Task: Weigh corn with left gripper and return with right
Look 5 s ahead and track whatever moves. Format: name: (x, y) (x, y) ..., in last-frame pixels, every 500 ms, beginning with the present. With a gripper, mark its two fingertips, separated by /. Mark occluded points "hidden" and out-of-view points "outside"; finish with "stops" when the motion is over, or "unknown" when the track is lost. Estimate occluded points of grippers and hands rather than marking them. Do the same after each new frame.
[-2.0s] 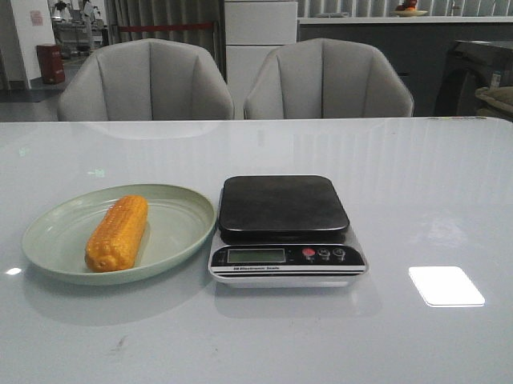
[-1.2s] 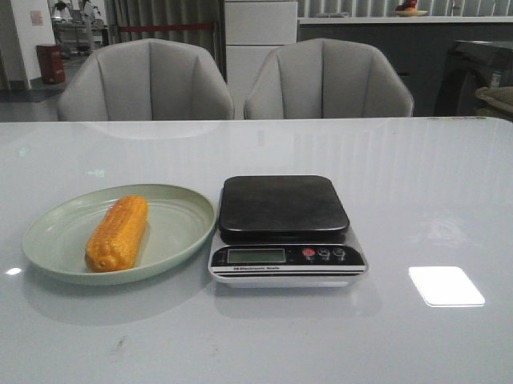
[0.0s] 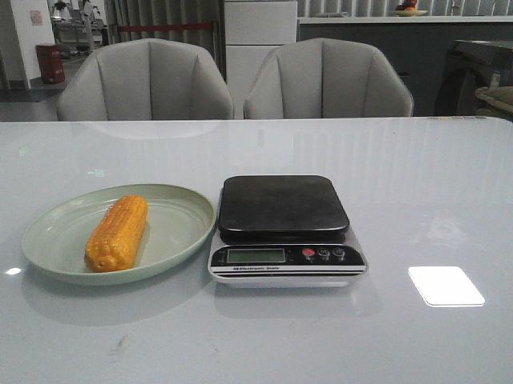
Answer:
orange corn cob: (117, 233) (117, 233) (117, 233) (117, 233) (117, 233) (117, 233) (150, 200) (208, 167) (247, 182) (276, 192) (278, 192)
robot's left gripper: outside outside outside outside (30, 161)/(92, 163) (87, 219)/(144, 221) (118, 242)/(145, 243) (230, 184)/(257, 180) (270, 199)/(313, 190) (268, 195)/(320, 182) (174, 137)/(231, 124)

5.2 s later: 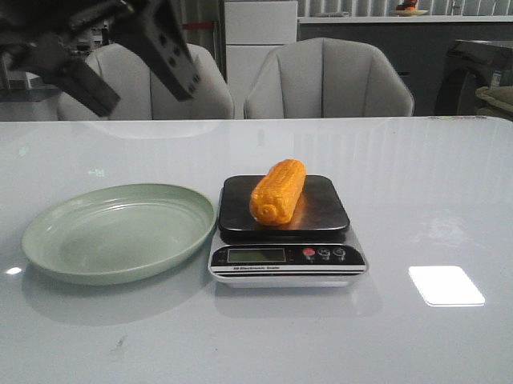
orange corn cob: (279, 192) (279, 192) (279, 192) (279, 192) (279, 192) (279, 192) (279, 192) (279, 192) (279, 192) (279, 192) (228, 178)
robot's left gripper: (132, 106)/(192, 92) outside outside stops
robot's right gripper: outside outside outside outside outside outside outside (378, 91)/(450, 99) (263, 114)/(330, 130) (246, 176)/(306, 188) (246, 189)/(289, 197)

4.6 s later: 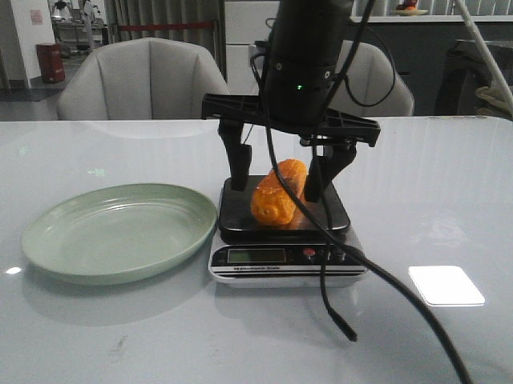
orange corn cob: (279, 192) (216, 174) (156, 194) (124, 235) stops
robot's right gripper: (248, 187)/(307, 198) (232, 174)/(274, 182) (110, 206)/(159, 212) (88, 230)/(148, 240) (170, 119)/(230, 126) (261, 95)/(315, 102) (368, 36)/(430, 49) outside outside stops

